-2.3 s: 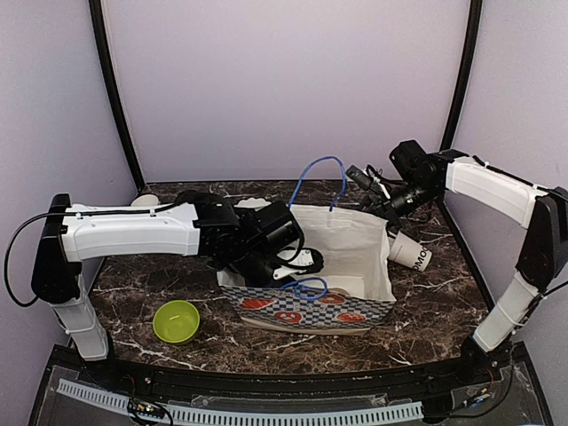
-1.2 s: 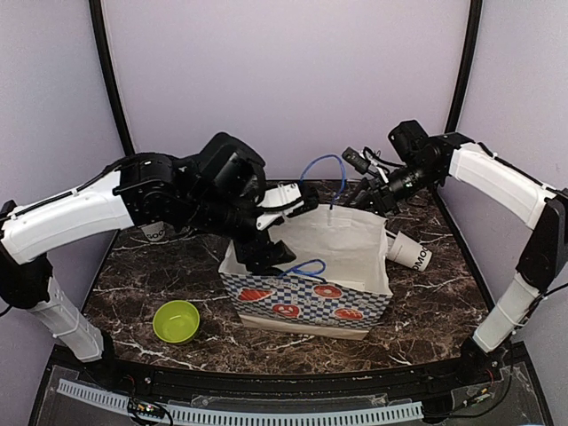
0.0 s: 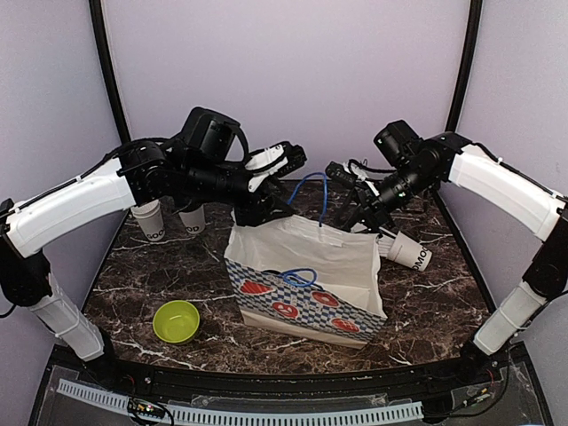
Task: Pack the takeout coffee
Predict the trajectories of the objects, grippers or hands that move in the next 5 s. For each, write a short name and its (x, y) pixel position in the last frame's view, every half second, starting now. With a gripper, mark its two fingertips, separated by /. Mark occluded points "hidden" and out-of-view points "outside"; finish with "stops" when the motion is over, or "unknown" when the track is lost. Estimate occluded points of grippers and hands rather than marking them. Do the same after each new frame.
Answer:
blue checkered paper bag: (305, 280) (306, 279) (297, 329) (300, 315) (303, 288) (306, 269) stops
black-lidded coffee cup: (272, 288) (272, 288) (263, 323) (265, 312) (266, 304) hidden hidden hidden hidden hidden hidden
brown cardboard cup carrier: hidden hidden (294, 321) (296, 316) (299, 311) hidden hidden hidden hidden hidden hidden
robot's left gripper: (287, 193)/(293, 213) (302, 201)/(302, 201) (291, 246)/(291, 247) (290, 263)/(290, 264) (283, 207)/(284, 207) (265, 150)/(288, 173) (187, 164)/(214, 170) (176, 186)/(203, 190) (180, 195)/(204, 197) stops
robot's right gripper: (338, 240)/(335, 224) (343, 225)/(341, 209) (355, 208)/(355, 194) (355, 208)/(356, 195) (359, 202)/(362, 189) (365, 198)/(370, 186) (371, 201)/(377, 188) (373, 208)/(379, 194) stops

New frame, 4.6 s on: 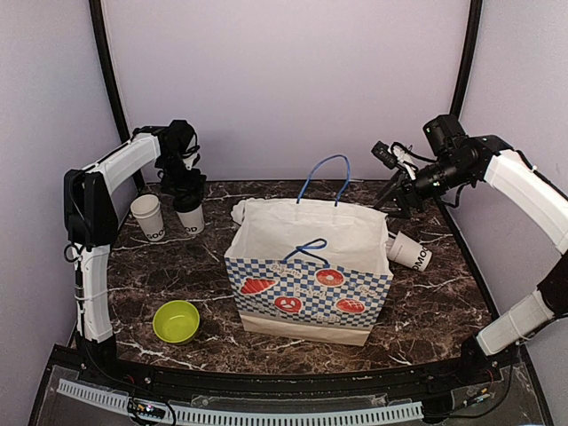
blue checkered paper bag: (308, 270) (308, 270) (308, 270) (308, 270) (308, 270) (306, 271) (295, 266) (285, 260) stops
black-lidded coffee cup: (191, 212) (191, 212) (191, 212) (193, 209) (195, 209) (193, 228) (179, 227) (173, 202) (234, 249) (299, 301) (343, 337)
robot's left gripper: (178, 196)/(202, 198) (176, 193)/(202, 196) (176, 195)/(201, 198) (178, 198)/(200, 201) (172, 179)/(196, 187) (172, 205)/(195, 218) (153, 202)/(175, 214) (143, 180)/(160, 188) (216, 180)/(209, 197) (339, 288)/(343, 328) (343, 315)/(346, 349)
robot's right gripper: (373, 212)/(378, 198) (373, 212)/(378, 198) (373, 212)/(378, 198) (373, 212)/(379, 198) (379, 202)/(386, 187) (395, 289)/(398, 271) (361, 269)/(365, 254) (343, 243)/(348, 232) (363, 221)/(370, 212) (383, 216)/(392, 205) (394, 237)/(403, 224)

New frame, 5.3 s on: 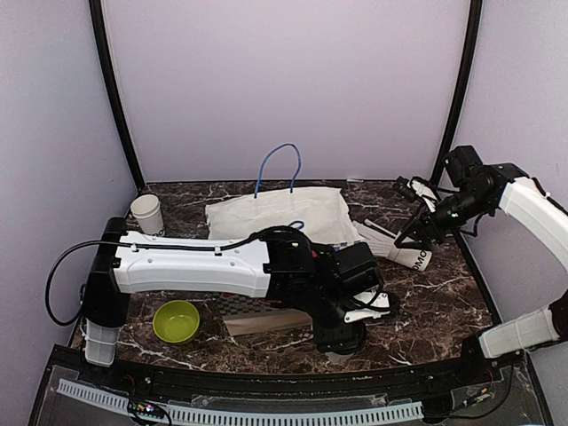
black-lidded coffee cup: (343, 337) (343, 337) (343, 337) (343, 337) (343, 337) (343, 337) (343, 337) (343, 337) (343, 337) (351, 335) (383, 306)
robot's left gripper: (345, 315)/(348, 349) (361, 283)/(365, 332) (249, 109)/(288, 141) (228, 127)/(269, 150) (214, 127)/(257, 146) (214, 129)/(256, 148) (213, 129)/(255, 148) (214, 130)/(256, 150) (215, 131)/(256, 151) (213, 129)/(255, 149) (211, 112)/(253, 130)
robot's right gripper: (397, 244)/(404, 229) (391, 277)/(389, 254) (375, 327)/(361, 296) (364, 344)/(346, 311) (354, 342)/(338, 310) (357, 346)/(340, 315) (355, 345)/(340, 315) (356, 346)/(340, 315) (355, 345)/(339, 314) (358, 344)/(344, 315) (394, 312)/(387, 284)

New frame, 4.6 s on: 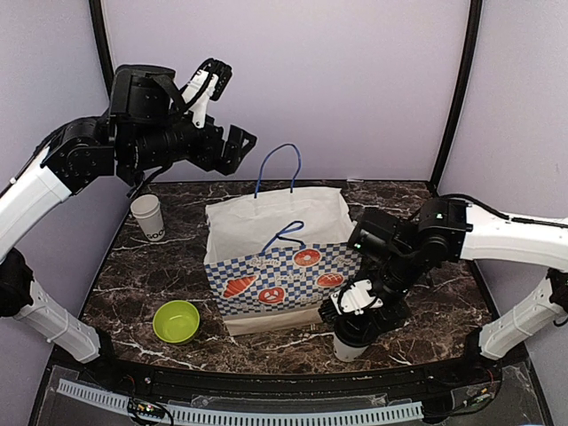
blue checkered paper bag: (282, 259) (282, 259) (282, 259) (282, 259) (282, 259) (284, 264) (294, 306) (300, 324) (296, 320) (301, 325) (301, 324)
black-lidded coffee cup: hidden hidden hidden hidden hidden (248, 291) (252, 319) (254, 327) stops
black-lidded coffee cup: (353, 335) (395, 295) (394, 181) (352, 151) (314, 209) (307, 259) (324, 309) (318, 317) (304, 305) (310, 311) (308, 311)
robot's left gripper: (211, 122)/(254, 140) (215, 116)/(255, 135) (238, 164)/(265, 191) (236, 171)/(260, 192) (238, 161)/(262, 183) (185, 121)/(216, 132) (196, 151)/(223, 159) (203, 160)/(227, 166) (204, 165)/(226, 170) stops
robot's right gripper: (365, 338)/(351, 309) (403, 296)/(400, 269) (410, 181)/(414, 154) (378, 152)/(375, 121) (325, 216)/(315, 184) (321, 269)/(305, 236) (343, 320)/(322, 288) (341, 326)/(319, 295) (322, 321)/(302, 290) (327, 329)/(303, 302) (324, 327)/(301, 302)

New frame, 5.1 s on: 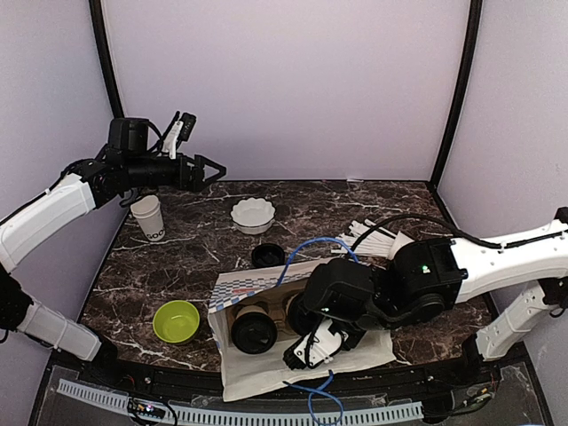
blue checkered paper bag: (301, 324) (298, 320) (299, 312) (298, 292) (286, 268) (271, 261) (262, 256) stops
black-lidded coffee cup: (254, 329) (253, 325) (256, 322) (258, 318) (252, 306) (248, 290) (245, 280) stops
black-lidded coffee cup: (308, 311) (308, 311) (306, 303) (299, 284) (292, 267) (284, 257) (272, 254) (254, 261) (250, 264) (249, 265) (252, 270)
brown cardboard cup carrier: (278, 314) (277, 310) (277, 307) (274, 299) (270, 296) hidden hidden (258, 285) stops
robot's left gripper: (203, 167)/(225, 171) (203, 166)/(224, 170) (202, 167)/(224, 171) (202, 167)/(224, 172) (201, 166)/(223, 172) (201, 168)/(224, 174) (202, 169)/(224, 175) (200, 163)/(220, 170) (203, 155)/(216, 170) (225, 192)/(236, 204) (240, 205)/(241, 206)
robot's right gripper: (324, 328)/(301, 302) (324, 326)/(301, 302) (321, 317)/(299, 292) (310, 299)/(291, 272) (303, 289)/(286, 261) (291, 269)/(278, 243) (289, 270)/(275, 246) (287, 271)/(274, 247) (284, 273)/(273, 248) (283, 273)/(275, 248) (284, 279)/(275, 252)

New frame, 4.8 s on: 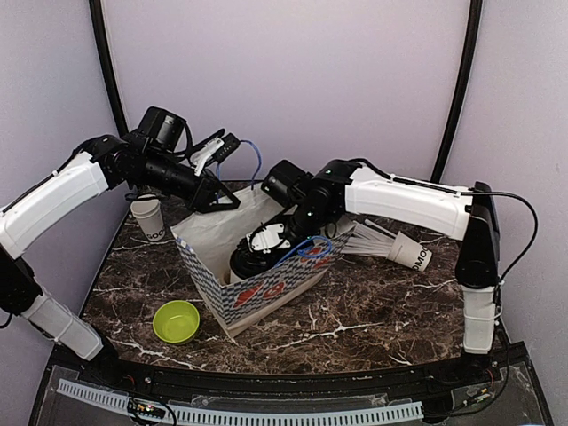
blue checkered paper bag: (262, 257) (274, 262) (284, 265) (287, 271) (294, 278) (304, 304) (304, 302) (303, 292) (286, 272) (277, 256) (268, 254)
black-lidded coffee cup: (245, 280) (251, 290) (257, 299) (250, 306) (250, 312) (260, 329) (260, 327) (264, 320) hidden hidden hidden
black-lidded coffee cup: (249, 265) (256, 279) (263, 291) (282, 292) (289, 301) (299, 320) (300, 317) (299, 308) hidden hidden hidden
brown cardboard cup carrier: (258, 285) (267, 290) (274, 294) (274, 294) (274, 295) (280, 303) (280, 301) (281, 296) hidden hidden hidden
robot's left gripper: (235, 201)/(239, 205) (251, 213)/(251, 213) (271, 216)/(271, 216) (272, 217)/(272, 218) (269, 221)/(269, 222) (287, 259)/(287, 260) (284, 259)/(284, 260) (284, 250)/(284, 251) (270, 229)/(270, 230) (259, 214)/(259, 215) (248, 200)/(255, 209)
robot's right gripper: (283, 275)/(275, 249) (289, 283)/(281, 256) (299, 299)/(289, 270) (308, 310)/(289, 268) (325, 317)/(304, 273) (333, 338)/(308, 293) (332, 333)/(306, 290) (322, 315)/(299, 266) (322, 275)/(305, 219) (346, 215)/(344, 165) (374, 223)/(380, 184)

